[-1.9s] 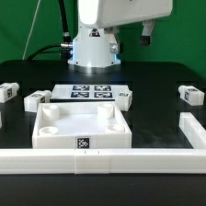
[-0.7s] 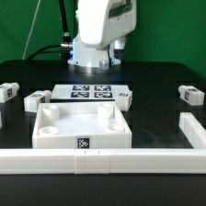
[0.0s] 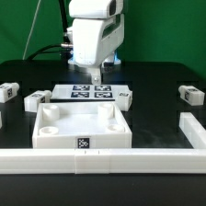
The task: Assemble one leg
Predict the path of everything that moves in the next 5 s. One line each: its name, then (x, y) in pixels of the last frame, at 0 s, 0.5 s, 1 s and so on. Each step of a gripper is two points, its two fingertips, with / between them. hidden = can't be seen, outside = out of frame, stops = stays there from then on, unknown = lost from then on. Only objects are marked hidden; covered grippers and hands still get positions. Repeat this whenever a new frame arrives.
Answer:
white square tabletop: (81, 126) (81, 126) (81, 126) (81, 127) (81, 128) (94, 128) (124, 130) (139, 133) (147, 134) stops
gripper: (98, 82)/(107, 72) (86, 101)/(86, 92) (82, 118)/(80, 107) (81, 114)/(81, 110) (81, 112)/(81, 111) (94, 113)/(93, 112) (122, 115)/(121, 114) (136, 117)/(136, 116) (143, 118)/(142, 117) (144, 124)/(141, 112) (144, 124)/(140, 112)

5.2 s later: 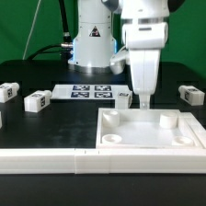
white tagged table leg: (192, 95) (192, 95) (192, 95) (192, 95) (192, 95) (192, 95) (192, 95) (191, 95) (190, 95) (188, 94) (177, 76)
gripper: (145, 111)/(144, 100) (154, 92)/(158, 84) (150, 92)/(163, 85) (173, 86)/(200, 82) (181, 85)/outside (180, 84)/(204, 82) (181, 88)/(204, 85) (178, 93)/(202, 91) (182, 94)/(198, 93) (185, 94)/(195, 93) (174, 73)/(185, 72)

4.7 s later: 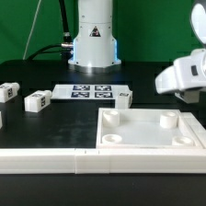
white tagged table leg: (186, 93) (171, 65) (167, 66) (154, 67) (147, 69) (165, 75) (171, 77) (182, 86) (184, 92) (187, 102) (189, 111)
gripper: (184, 93)/(194, 92) (163, 62)/(175, 61) (160, 62)/(173, 61) (140, 63)/(153, 62) (137, 66)/(150, 65) (159, 74)/(174, 72) (159, 75)/(174, 73) (170, 83)/(186, 80) (172, 89)/(189, 87) (178, 97)/(195, 95) (178, 107)/(194, 104)

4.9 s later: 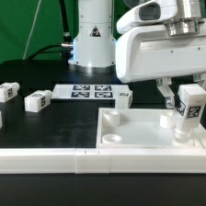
white tagged table leg: (190, 110) (189, 112) (188, 115) (189, 117) (190, 117) (190, 117) (190, 117) (190, 117) (190, 117) (189, 118) (188, 118)
gripper: (178, 106)/(194, 104) (177, 109)/(193, 107) (177, 114)/(193, 112) (176, 114)/(192, 112) (166, 115)/(202, 111) (171, 97)/outside (162, 109)/(199, 103) (169, 109)/outside (175, 110)/(204, 104) (180, 109)/(198, 105) (178, 108)/(198, 108)

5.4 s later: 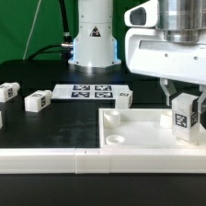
gripper: (178, 107)/(196, 110) (181, 105)/(192, 111) (180, 103)/(201, 113) (170, 105)/outside (167, 109)/outside (166, 114)/(204, 108) (176, 112)/(195, 110) (178, 111)/(198, 112) (180, 110)/(196, 115) (183, 109)/(192, 116) (182, 108)/(194, 117)

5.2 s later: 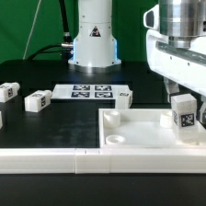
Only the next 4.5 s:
white tagged table leg: (185, 119) (185, 119) (185, 119) (186, 119) (188, 119) (188, 119) (188, 119) stops
gripper: (177, 105)/(201, 119) (169, 108)/outside (167, 110)/outside (174, 112)/(203, 109) (179, 111)/(198, 110) (179, 110)/(198, 112) (181, 108)/(195, 114) (183, 108)/(191, 115) (180, 106)/(196, 118) (173, 107)/outside

